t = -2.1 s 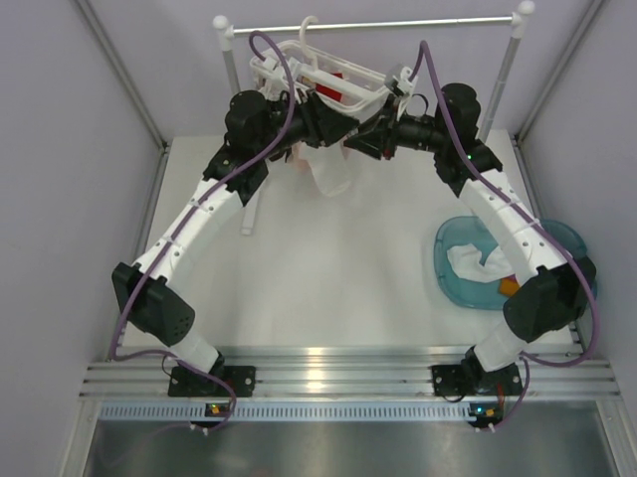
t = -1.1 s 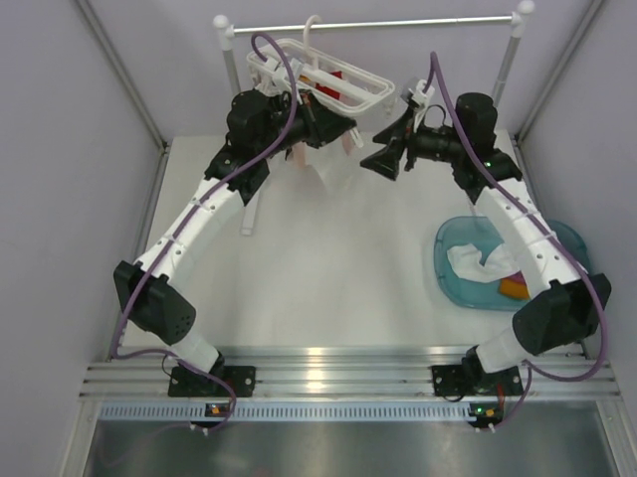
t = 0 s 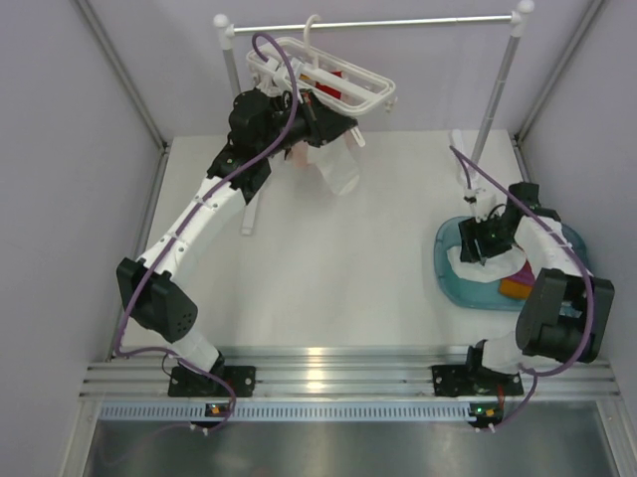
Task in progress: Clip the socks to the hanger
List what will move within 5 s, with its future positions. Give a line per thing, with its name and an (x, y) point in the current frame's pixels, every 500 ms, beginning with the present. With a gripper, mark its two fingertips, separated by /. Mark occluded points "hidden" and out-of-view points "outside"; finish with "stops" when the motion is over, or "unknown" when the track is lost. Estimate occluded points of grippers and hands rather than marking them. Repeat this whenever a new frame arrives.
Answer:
white sock: (481, 264) (483, 264) (492, 245) (428, 195) (389, 184) (376, 173) (372, 169) (368, 168) (364, 172) (357, 174) (348, 176)
robot's left gripper: (354, 120)/(354, 120) (354, 120)/(355, 120) (354, 120)/(354, 120) (353, 118)/(353, 118) (354, 120)/(354, 120) (354, 122)/(354, 122) (354, 123)/(354, 123) (347, 123)/(356, 123) (330, 126)/(342, 127) (335, 160)/(345, 162) (342, 158)/(342, 158)
robot's right gripper: (462, 259)/(480, 252) (461, 265)/(471, 262) (482, 234)/(483, 233) (438, 169)/(438, 169) (381, 168)/(381, 168) (373, 156)/(373, 156) (369, 152)/(369, 151) (362, 150)/(363, 150) (359, 152)/(359, 152) (353, 155)/(354, 155) (346, 160)/(351, 155)

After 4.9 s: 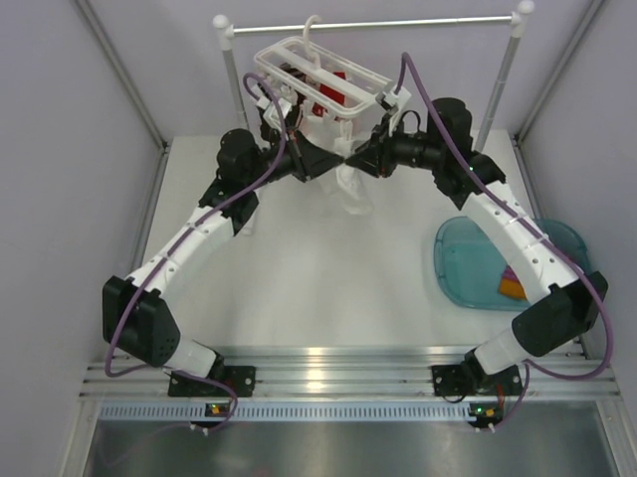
white clip hanger: (322, 77) (322, 78) (321, 78) (319, 77) (325, 79) (338, 79) (341, 80) (334, 77) stops
white sock: (351, 176) (325, 176) (323, 171) (323, 172) (327, 173) (369, 161) (345, 161) (332, 165) (317, 167) (302, 167) (313, 173)
robot's left gripper: (343, 158)/(343, 158) (322, 150)/(322, 150) (316, 154)/(316, 154) (315, 154)/(315, 154) (312, 152)/(312, 152) (297, 130)/(302, 130) (304, 99)/(307, 98) (298, 89)/(306, 88) (266, 107)/(274, 109) (316, 138)/(322, 140) (326, 133)/(334, 134)
robot's right gripper: (346, 160)/(350, 156) (396, 139)/(412, 125) (379, 121)/(395, 103) (367, 101)/(368, 99) (391, 101)/(394, 98) (403, 94)/(406, 92) (395, 101)/(398, 98) (358, 128)/(360, 125) (338, 134)/(340, 131) (329, 136)/(332, 133) (327, 144)/(329, 141)

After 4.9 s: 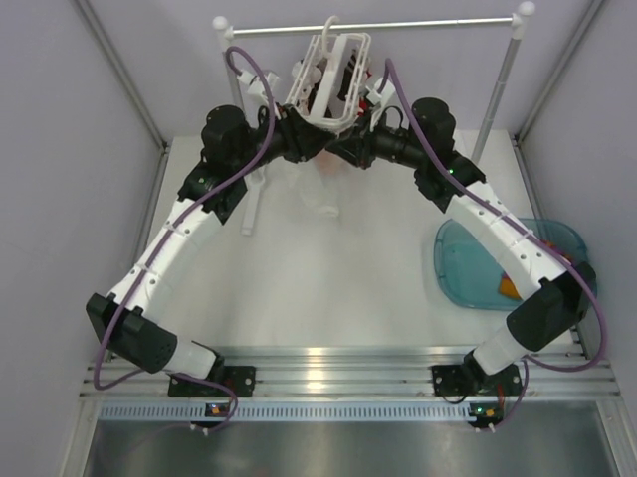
white sock: (315, 174) (301, 167) (313, 175) (313, 170) (315, 172) (310, 173) (307, 175) (308, 171) stops
robot's left gripper: (326, 133)/(334, 134) (334, 132)/(334, 132) (336, 128)/(336, 128) (338, 128)/(338, 128) (338, 130)/(338, 130) (331, 134)/(343, 133) (334, 130)/(346, 132) (336, 126)/(347, 129) (341, 128)/(350, 129) stops
robot's right gripper: (327, 144)/(329, 141) (329, 143)/(332, 139) (348, 158)/(358, 145) (346, 154)/(355, 141) (344, 145)/(345, 143) (343, 143)/(345, 141) (343, 142)/(344, 140) (341, 144)/(343, 142) (342, 143)/(343, 141) (341, 164)/(357, 142) (361, 157)/(373, 138)

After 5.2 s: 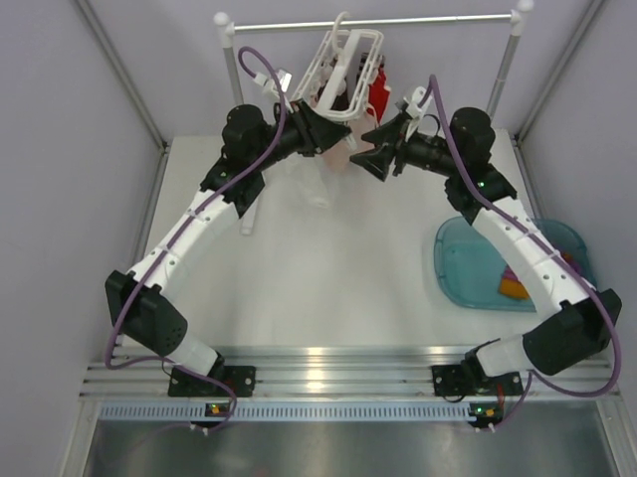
robot's right gripper: (350, 156)/(361, 137) (341, 145)/(348, 133) (345, 139)/(346, 136) (344, 141)/(346, 137) (343, 144)/(347, 136) (341, 140)/(343, 136) (341, 140)/(343, 137) (340, 139)/(343, 135) (343, 164)/(359, 138) (446, 187)/(469, 168) (505, 262)/(531, 253)

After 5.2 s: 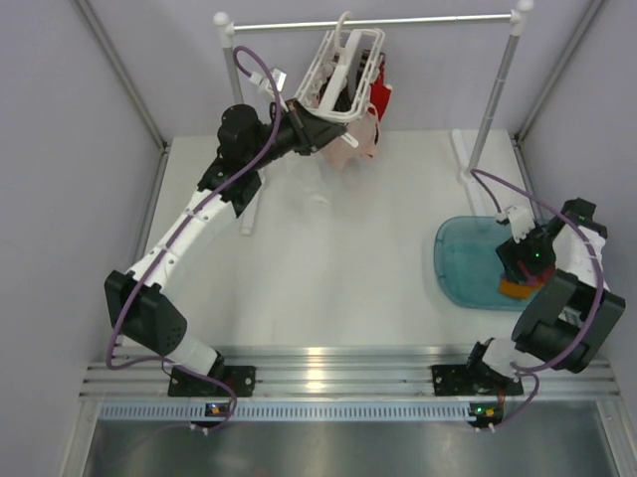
maroon, purple and orange sock: (526, 269) (513, 267) (500, 264) (491, 261) (491, 260) (490, 261) (494, 244) (490, 194) (466, 162) (407, 170) (375, 175)
maroon, purple and orange sock: (538, 267) (525, 266) (513, 265) (505, 264) (505, 264) (505, 264) (494, 261) (489, 261) stops
robot's right gripper: (509, 280)/(530, 264) (514, 288)/(516, 281) (490, 250)/(491, 249) (470, 243)/(480, 238) (464, 265)/(466, 250) (462, 264)/(462, 263) (479, 224)/(479, 224) (501, 180)/(501, 179) (475, 117)/(476, 117) (397, 150)/(398, 149) (378, 153)/(379, 152)

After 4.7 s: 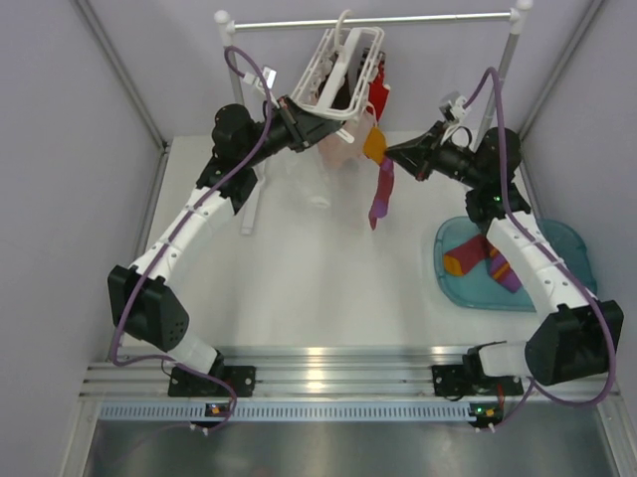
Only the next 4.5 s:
white clip hanger: (339, 72) (339, 72) (339, 72) (340, 72) (340, 72) (340, 77) (325, 78) (307, 75) (305, 72) (300, 77)
white sock: (312, 170) (313, 168) (313, 170) (311, 168) (315, 169) (310, 174) (303, 176) (300, 175) (300, 173) (287, 164)
maroon, purple and orange sock: (379, 174) (372, 174) (368, 170) (362, 169) (357, 169) (355, 167) (351, 166) (347, 164) (347, 160) (346, 157)
robot's left gripper: (337, 122)/(337, 122) (338, 124)/(339, 124) (339, 125)/(339, 125) (339, 125)/(339, 125) (336, 126)/(343, 123) (323, 133)/(335, 129) (316, 150)/(331, 151) (312, 130)/(328, 138) (330, 167)/(341, 177) (330, 188)/(331, 216)
robot's right gripper: (386, 150)/(386, 149) (374, 153)/(374, 153) (372, 148)/(372, 148) (365, 146)/(366, 145) (358, 144)/(358, 143) (357, 141)/(357, 140) (348, 141)/(349, 141) (347, 137)/(348, 137) stops

